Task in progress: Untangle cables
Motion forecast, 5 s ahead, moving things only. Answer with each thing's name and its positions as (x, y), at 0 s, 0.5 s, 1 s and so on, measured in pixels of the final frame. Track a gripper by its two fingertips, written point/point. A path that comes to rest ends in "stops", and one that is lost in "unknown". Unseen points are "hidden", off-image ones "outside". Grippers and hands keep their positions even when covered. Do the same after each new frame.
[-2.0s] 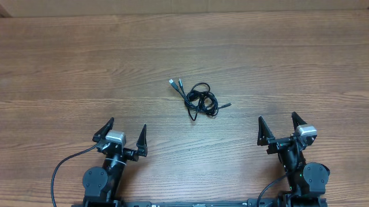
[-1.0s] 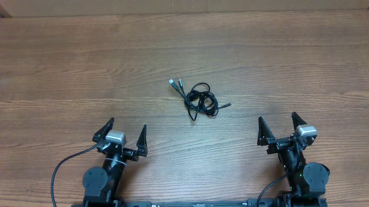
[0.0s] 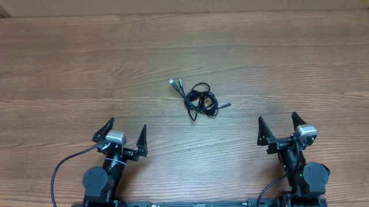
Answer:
robot's left gripper: (115, 119)/(145, 125) (115, 119)/(145, 125) (114, 119)/(144, 125) (116, 120)/(145, 125) (120, 124)/(148, 130) (118, 119)/(147, 124) (118, 113)/(148, 118) (121, 115)/(149, 119) (128, 117)/(157, 124) (147, 111)/(174, 122) (164, 92)/(190, 101)

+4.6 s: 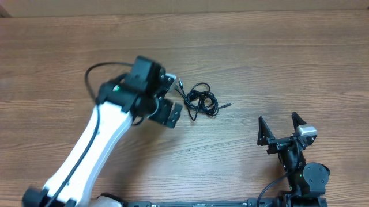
tangled black cables: (200, 101) (200, 101) (200, 101) (201, 101) (200, 102) (199, 103) (196, 105) (192, 101) (184, 94) (181, 110) (187, 122)
robot's left gripper: (152, 106)/(178, 117) (166, 91)/(191, 100) (168, 103)/(194, 104) (175, 105)/(200, 106) (175, 108)/(199, 103) (173, 112)/(194, 105) (183, 108)/(185, 107) (184, 107)/(185, 107) (169, 83)/(170, 83) (169, 99)/(171, 100) (188, 112)/(188, 113)
robot's right gripper: (262, 118)/(291, 114) (262, 118)/(291, 114) (262, 118)/(291, 114) (262, 118)/(291, 114) (262, 118)/(291, 113) (262, 118)/(291, 113) (262, 118)/(291, 114) (262, 118)/(291, 113) (262, 118)/(291, 113) (262, 118)/(291, 114) (251, 124)/(268, 117)

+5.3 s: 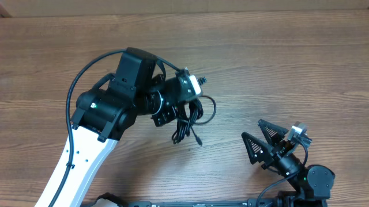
tangled black cables: (189, 116) (186, 103) (205, 111) (224, 118) (236, 122) (240, 125) (243, 128) (244, 129) (242, 120) (236, 104) (236, 108)
robot's left gripper: (187, 100)/(187, 101) (178, 90)/(179, 91) (192, 95)/(193, 97) (216, 102)/(217, 104) (231, 107)/(232, 108) (237, 108)/(238, 109) (241, 113)/(242, 114) (242, 115)/(243, 116) (241, 110)/(242, 111) (224, 86)/(225, 87) (222, 90)/(223, 91)
robot's right gripper: (244, 133)/(259, 121) (241, 138)/(258, 121) (238, 164)/(243, 132) (238, 164)/(241, 138) (238, 162)/(241, 141) (239, 160)/(241, 142) (240, 155)/(241, 146) (239, 157)/(239, 157) (239, 156)/(239, 156) (238, 177)/(237, 168) (236, 171)/(240, 135)

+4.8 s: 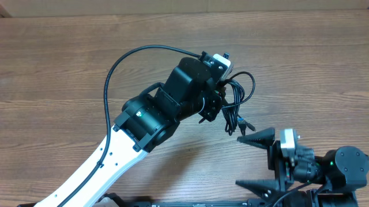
tangled black cables: (234, 103) (240, 114) (238, 122) (242, 141) (240, 140) (238, 140) (237, 152) (237, 153) (231, 152) (220, 153) (206, 158)
robot's left gripper: (221, 88)/(223, 89) (229, 102)/(230, 102) (231, 108)/(232, 109) (241, 121)/(242, 122) (236, 114)/(244, 131) (188, 81)/(212, 102) (186, 92)/(205, 122) (191, 104)/(197, 143) (195, 93)/(195, 138) (216, 100)/(208, 142) (209, 116)/(204, 138)
robot's right gripper: (236, 179)/(238, 140) (235, 160)/(243, 129) (238, 141)/(251, 120) (240, 141)/(241, 137) (240, 140)/(240, 140) (241, 140)/(241, 140) (241, 160)/(241, 160) (241, 155)/(241, 155) (236, 153)/(236, 153) (220, 146)/(220, 146) (205, 157)/(205, 157)

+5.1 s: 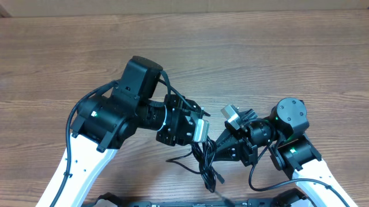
tangled black cables: (204, 159) (205, 160) (208, 163) (207, 162) (202, 158) (196, 150) (196, 135) (205, 131) (209, 128) (209, 124) (197, 112)
robot's left gripper: (208, 117)/(204, 136) (203, 130)/(198, 150) (202, 142)/(201, 146) (201, 144)/(201, 144) (194, 138)/(194, 139) (186, 130)/(186, 130) (185, 119)/(185, 119) (199, 117)/(199, 117) (203, 116)/(203, 116) (205, 114)/(205, 115) (186, 100)/(186, 100)
robot's right gripper: (205, 157)/(205, 157) (205, 157)/(205, 157) (205, 157)/(205, 157) (206, 159)/(204, 155) (206, 153)/(200, 135) (218, 130)/(215, 114) (219, 131)/(215, 113) (217, 135)/(212, 119) (215, 130)/(212, 118) (213, 126)/(213, 126) (214, 128)/(214, 128)

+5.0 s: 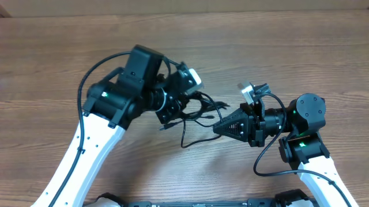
tangled black cables: (197, 112) (188, 105) (183, 100) (180, 93) (191, 101) (198, 108) (206, 114) (212, 113) (213, 110) (206, 112) (196, 116)
robot's left gripper: (186, 100)/(186, 100) (177, 97)/(177, 97) (161, 89)/(161, 89) (166, 81)/(167, 81) (180, 89)/(180, 89) (186, 103)/(186, 103) (195, 110)/(195, 111) (202, 117)/(202, 117) (201, 118)/(201, 118) (197, 115)/(197, 115) (188, 107)/(188, 107)
robot's right gripper: (214, 128)/(214, 128) (213, 129)/(213, 129) (213, 129)/(213, 129) (217, 139)/(210, 119) (211, 120)/(212, 109) (211, 102)/(218, 95) (210, 101)/(217, 94) (216, 100)/(228, 102) (227, 93)/(240, 98) (228, 98)/(242, 106) (229, 103)/(243, 111)

